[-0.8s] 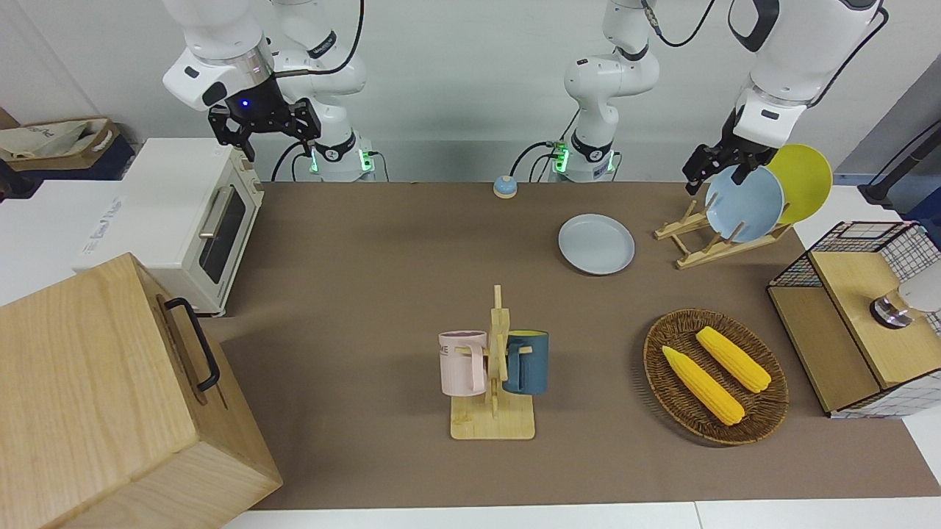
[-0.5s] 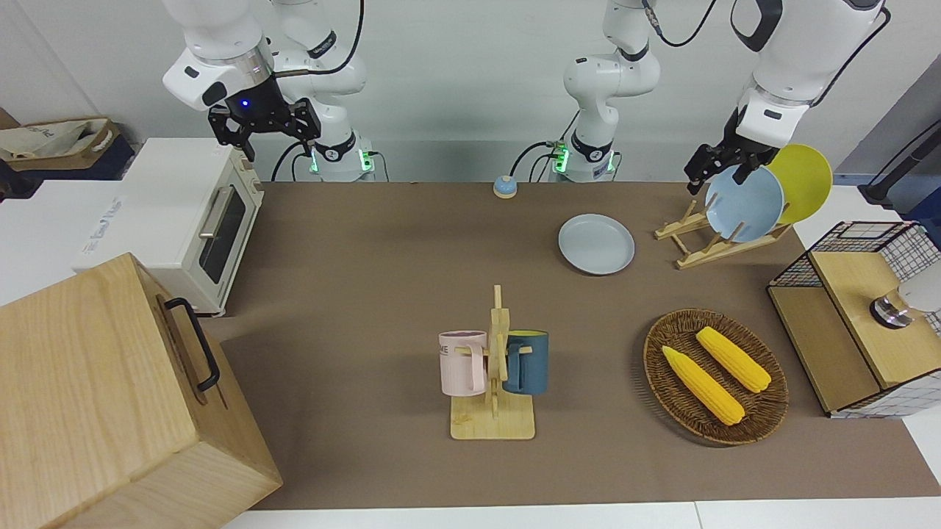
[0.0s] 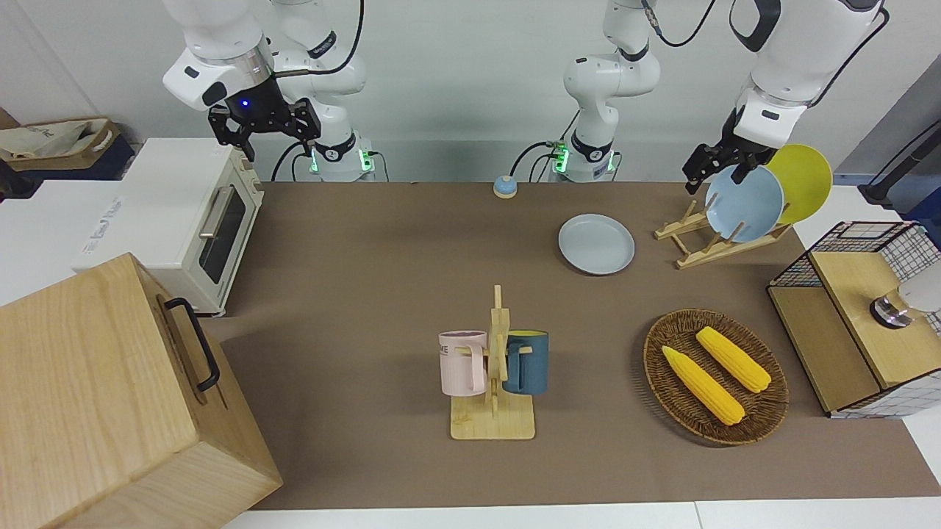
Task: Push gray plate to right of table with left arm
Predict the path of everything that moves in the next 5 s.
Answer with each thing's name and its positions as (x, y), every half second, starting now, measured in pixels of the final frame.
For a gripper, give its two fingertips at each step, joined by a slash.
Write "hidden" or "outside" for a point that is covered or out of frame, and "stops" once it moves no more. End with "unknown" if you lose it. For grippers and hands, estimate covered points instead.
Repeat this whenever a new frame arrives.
gray plate: (595, 244) (595, 244) (595, 244) (595, 244) (595, 244) (595, 244) (595, 245) (594, 247) (594, 249) (585, 254) (556, 260)
robot's left gripper: (691, 190)/(733, 180) (683, 186)/(724, 176) (665, 188)/(703, 179) (645, 202)/(680, 193) (633, 221)/(665, 213) (622, 240)/(652, 231) (615, 248)/(633, 242) (624, 246)/(626, 246) (625, 246)/(626, 246) (612, 248)/(613, 248) (556, 251)/(556, 251)

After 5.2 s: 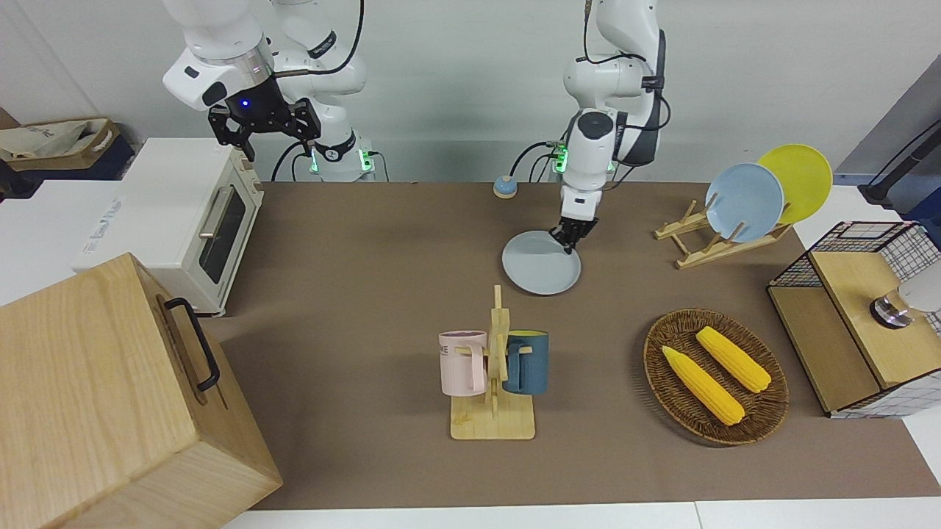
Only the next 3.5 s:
gray plate: (541, 263) (461, 254) (428, 257) stops
robot's left gripper: (533, 248)/(533, 247) (489, 240)/(490, 239) (458, 245)/(459, 245) (456, 252)/(475, 242) (467, 255)/(498, 239) (522, 229)/(557, 214) (609, 211)/(649, 200) (662, 198)/(704, 189)

